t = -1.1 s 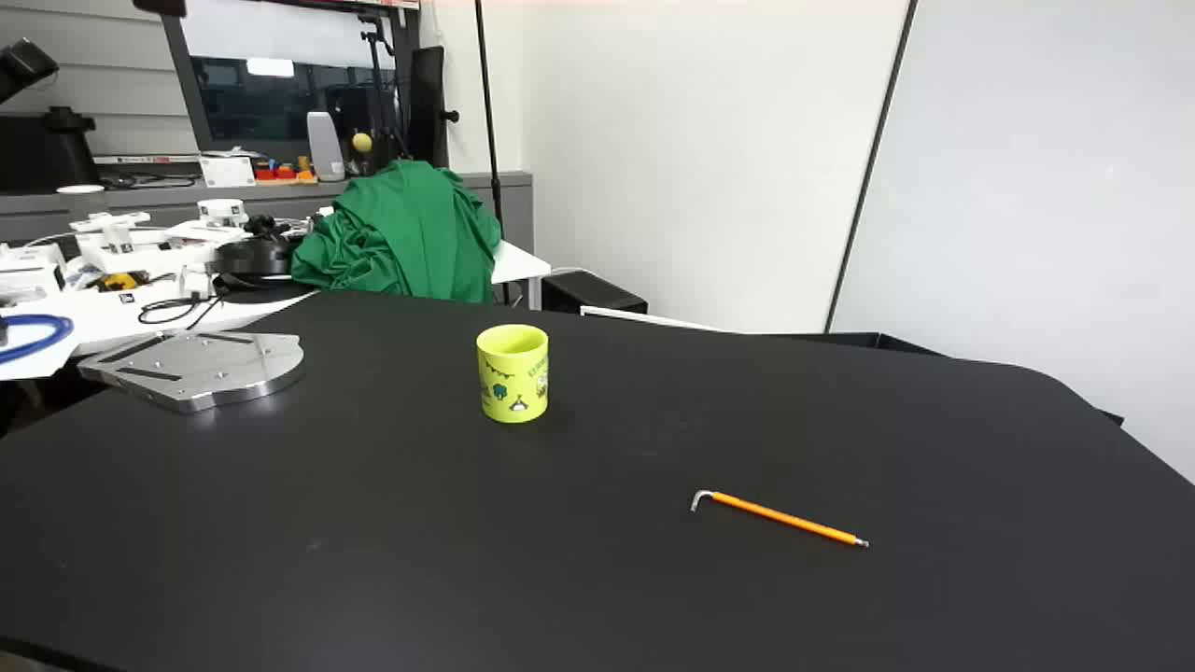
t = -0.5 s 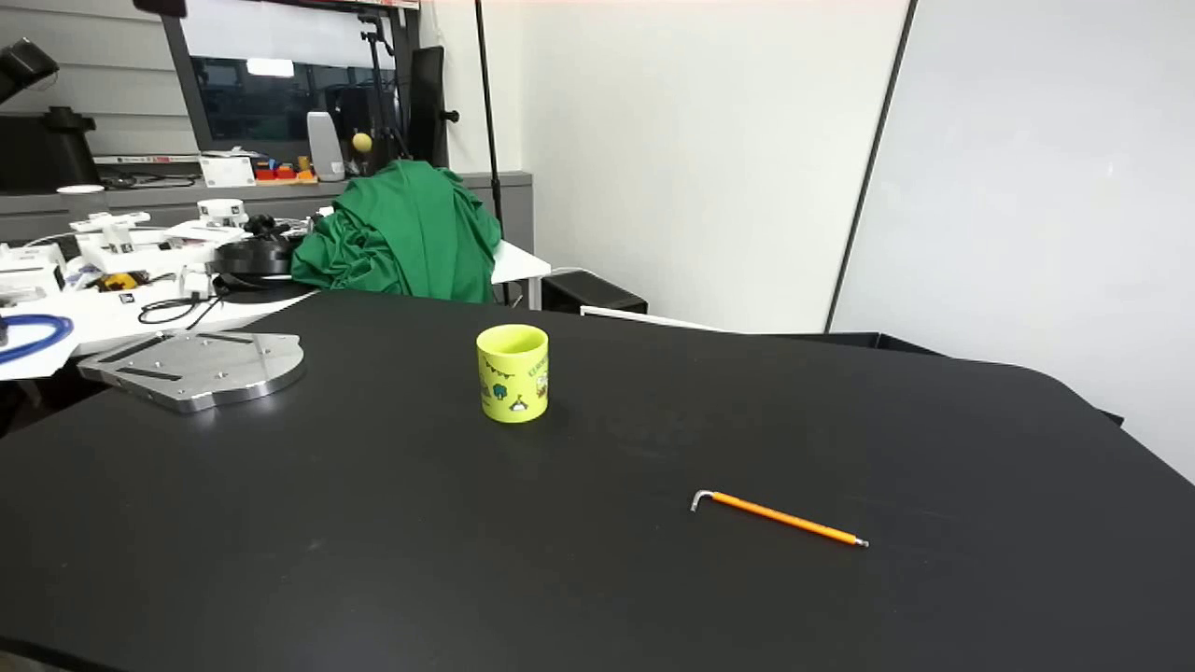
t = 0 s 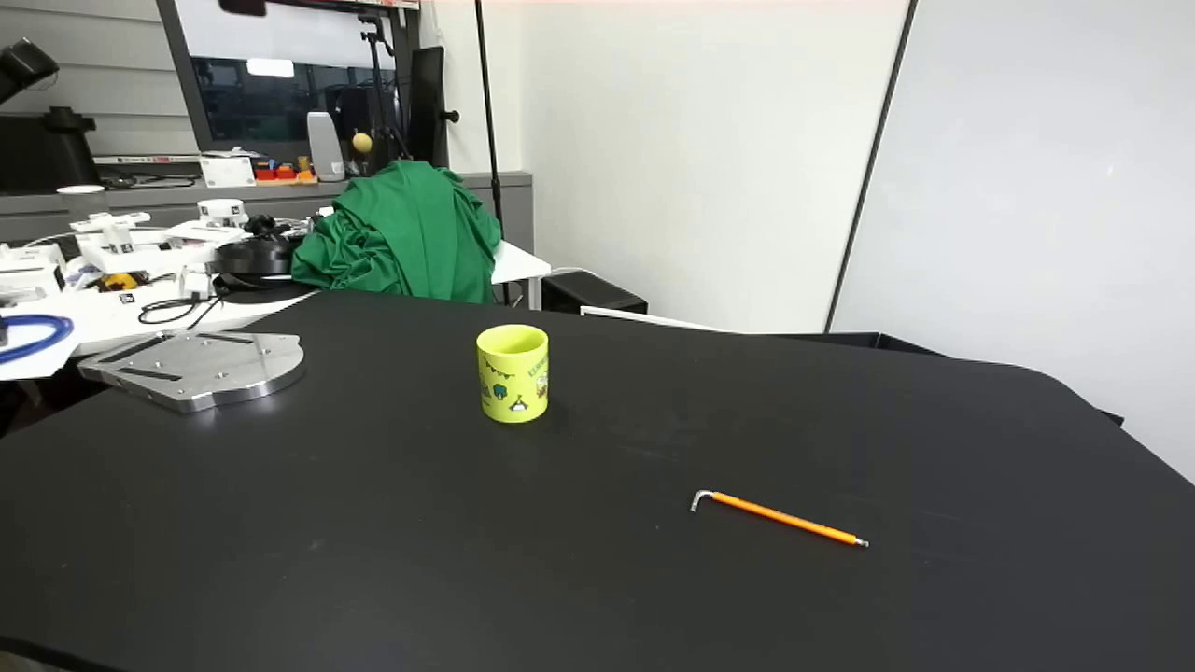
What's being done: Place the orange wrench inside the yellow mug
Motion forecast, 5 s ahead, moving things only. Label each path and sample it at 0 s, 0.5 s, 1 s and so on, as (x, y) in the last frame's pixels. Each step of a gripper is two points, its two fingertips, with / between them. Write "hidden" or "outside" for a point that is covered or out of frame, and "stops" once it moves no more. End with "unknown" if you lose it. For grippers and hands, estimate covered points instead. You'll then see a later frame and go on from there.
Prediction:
gripper: (248, 7)/outside (439, 41)/(383, 14) (653, 95)/(609, 64) (776, 153)/(752, 113) (790, 258)/(793, 212) (787, 263)/(792, 217) (792, 277)/(798, 230) (797, 409)/(811, 355) (743, 466)/(765, 412) (714, 466)/(737, 413) (735, 525)/(752, 466)

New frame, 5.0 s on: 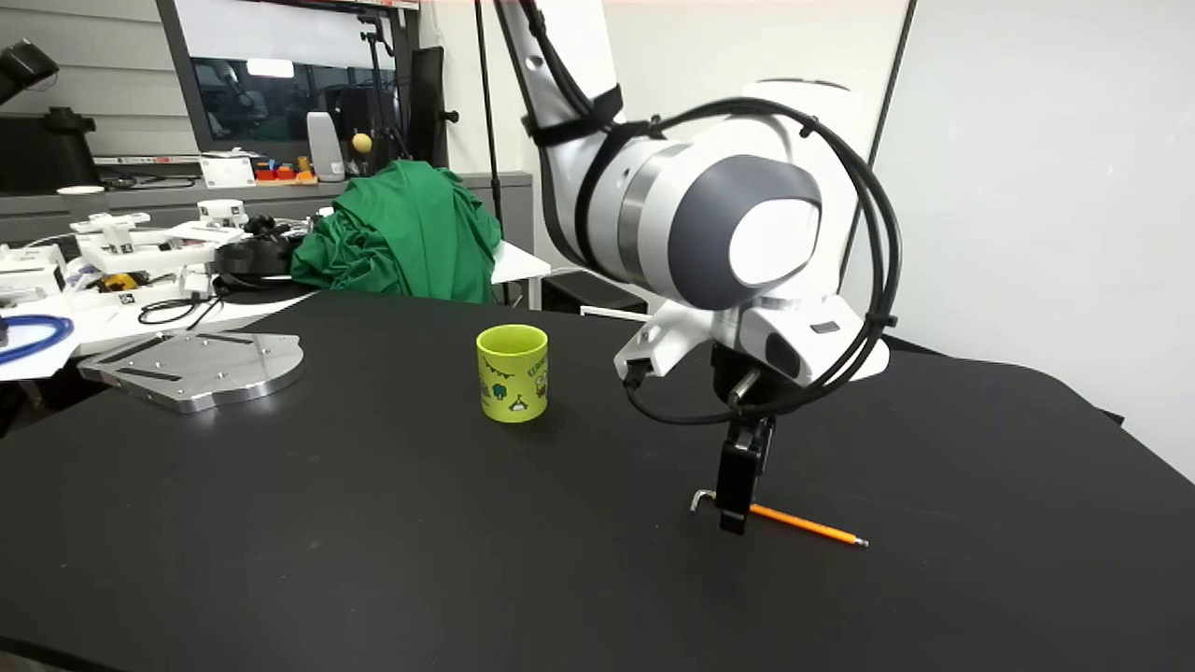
orange L-shaped hex wrench: (780, 517) (780, 517) (798, 514) (774, 469) (717, 399) (644, 308) (585, 258) (536, 239) (511, 245) (508, 273) (504, 297)
gripper: (735, 525)/(752, 466) (756, 541)/(766, 493) (785, 518)/(788, 503) (836, 515)/(838, 509) (739, 431)/(742, 427) (647, 306)/(651, 305) (579, 263)/(583, 264) (526, 231)/(530, 231) (511, 262)/(515, 261) (504, 274)/(507, 273) (503, 309)/(506, 308)

